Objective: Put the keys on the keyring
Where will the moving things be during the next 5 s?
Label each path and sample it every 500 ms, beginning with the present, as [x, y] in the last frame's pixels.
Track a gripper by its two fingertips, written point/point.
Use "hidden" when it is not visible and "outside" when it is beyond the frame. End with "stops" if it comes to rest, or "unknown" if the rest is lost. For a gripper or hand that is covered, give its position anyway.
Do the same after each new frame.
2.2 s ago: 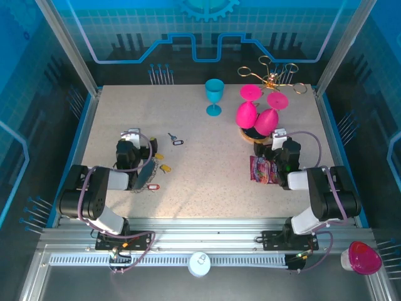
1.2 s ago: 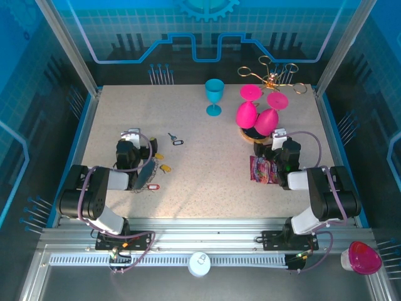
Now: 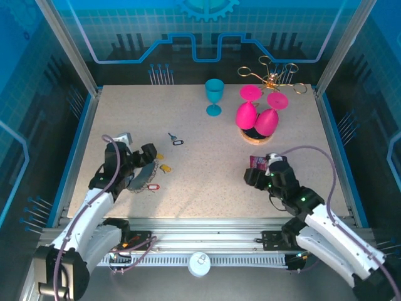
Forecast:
metal keyring disc with tagged keys: [140, 174] [140, 174] [140, 174] [140, 174] [140, 174] [140, 174] [140, 174] [140, 174] [140, 174] [144, 176] [150, 179]
robot's left gripper: [133, 154]/[152, 147] [140, 171]/[155, 165] [140, 178]/[151, 174] [142, 178]/[150, 175] [141, 181]/[145, 178] [144, 182]/[148, 179] [143, 185]/[147, 182] [145, 184]/[147, 181] [145, 183]/[146, 182] [146, 180]/[146, 180] [155, 182]/[155, 182]
robot's right gripper: [247, 171]/[259, 173] [230, 175]/[243, 174] [230, 171]/[242, 170] [229, 170]/[241, 170] [231, 171]/[243, 170] [232, 171]/[244, 171] [233, 171]/[245, 171] [233, 171]/[245, 172] [234, 172]/[246, 172] [234, 172]/[246, 172] [225, 171]/[234, 168]

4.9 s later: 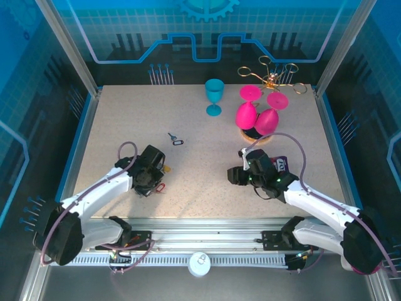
metal keyring disc with tagged keys: [148, 179] [157, 180] [166, 181] [170, 183] [170, 186] [170, 186] [170, 186] [171, 187] [172, 189] [177, 189] [194, 187]
robot's left gripper: [154, 184]/[155, 184] [158, 178]/[158, 178] [168, 177]/[168, 176] [170, 183]/[170, 183] [172, 185]/[172, 185] [172, 186]/[172, 186] [172, 187]/[172, 187] [171, 187]/[172, 187] [171, 188]/[171, 188] [160, 191]/[169, 175] [164, 173]/[177, 164]
robot's right gripper: [230, 172]/[239, 171] [198, 177]/[202, 170] [179, 183]/[180, 178] [183, 183]/[184, 177] [194, 171]/[197, 167] [186, 176]/[188, 175] [182, 181]/[184, 180] [182, 181]/[184, 180] [181, 182]/[181, 182] [184, 183]/[184, 183] [201, 181]/[201, 180]

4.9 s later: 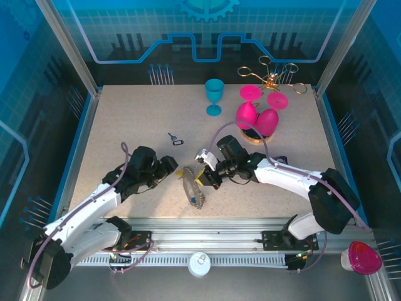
metal keyring disc with tagged keys: [192, 187] [200, 186] [202, 180] [201, 181] [200, 181] [199, 182] [199, 183] [199, 184] [199, 183] [202, 185] [202, 187]
robot's left gripper: [163, 176]/[175, 165] [168, 155]/[179, 157] [182, 174]/[189, 178] [192, 178]/[196, 184] [195, 179]/[197, 184] [196, 180]/[198, 183] [197, 182]/[197, 182] [197, 181]/[198, 183] [196, 181]/[196, 181] [198, 180]/[198, 180] [199, 183]/[199, 183]
robot's right gripper: [197, 180]/[198, 180] [202, 180]/[202, 179] [202, 173]/[202, 173] [201, 173]/[201, 173] [199, 174]/[199, 173] [198, 176]/[198, 175] [198, 176]/[198, 175] [197, 176]/[197, 176] [197, 175]/[198, 173] [212, 174]/[214, 166] [207, 185]/[206, 179]

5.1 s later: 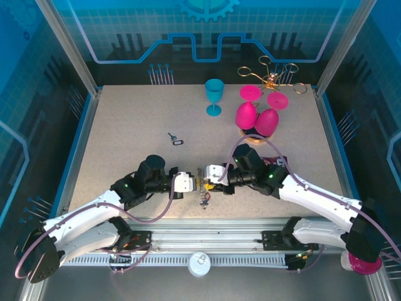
robot's right gripper: [206, 185]/[206, 180] [203, 184]/[203, 182] [202, 185]/[202, 184] [201, 187]/[201, 186] [200, 187]/[200, 186] [201, 189]/[201, 185] [202, 186]/[202, 186] [202, 188]/[202, 187] [203, 190]/[202, 184] [207, 187]/[207, 182] [210, 184]/[211, 178]

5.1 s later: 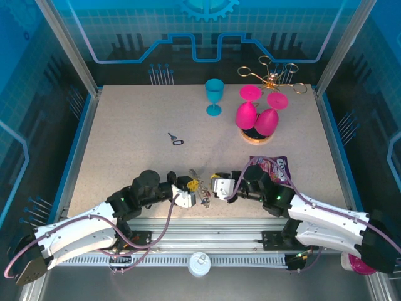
metal keyring disc with tagged keys: [200, 188] [199, 189] [199, 192] [199, 196] stops
robot's left gripper: [198, 182]/[198, 183] [197, 184]/[197, 184] [197, 186]/[197, 186] [196, 194]/[196, 195] [197, 195]/[197, 195] [197, 197]/[197, 197] [196, 193]/[197, 197] [195, 195]/[196, 197] [196, 196]/[196, 196] [196, 196]/[196, 196] [194, 186]/[196, 196]
robot's right gripper: [211, 184]/[211, 178] [207, 186]/[208, 180] [202, 185]/[203, 180] [203, 193]/[203, 187] [202, 198]/[202, 193] stops

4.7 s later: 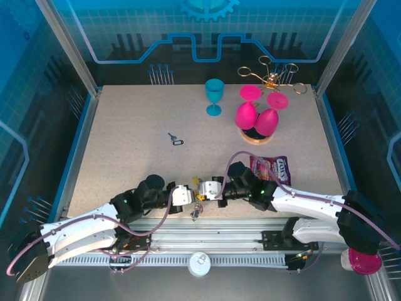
metal keyring disc with tagged keys: [199, 199] [199, 198] [198, 199] [197, 197] [195, 194] [192, 194] [192, 191] [196, 181] [201, 176] [204, 176] [205, 176]
robot's left gripper: [196, 196]/[196, 196] [187, 177]/[192, 188] [178, 169]/[185, 178] [179, 171]/[187, 181] [176, 182]/[187, 192] [182, 186]/[189, 192] [188, 187]/[190, 189] [189, 182]/[190, 184] [192, 179]/[194, 181] [195, 180]/[196, 183] [196, 179]/[197, 182]
robot's right gripper: [198, 195]/[198, 194] [203, 194]/[203, 193] [202, 194]/[202, 193] [200, 191]/[201, 190] [201, 182]/[201, 182] [196, 183]/[196, 182] [197, 181]/[198, 180] [206, 172]/[210, 164] [217, 175]/[220, 171] [214, 181]/[216, 176] [213, 183]/[215, 177]

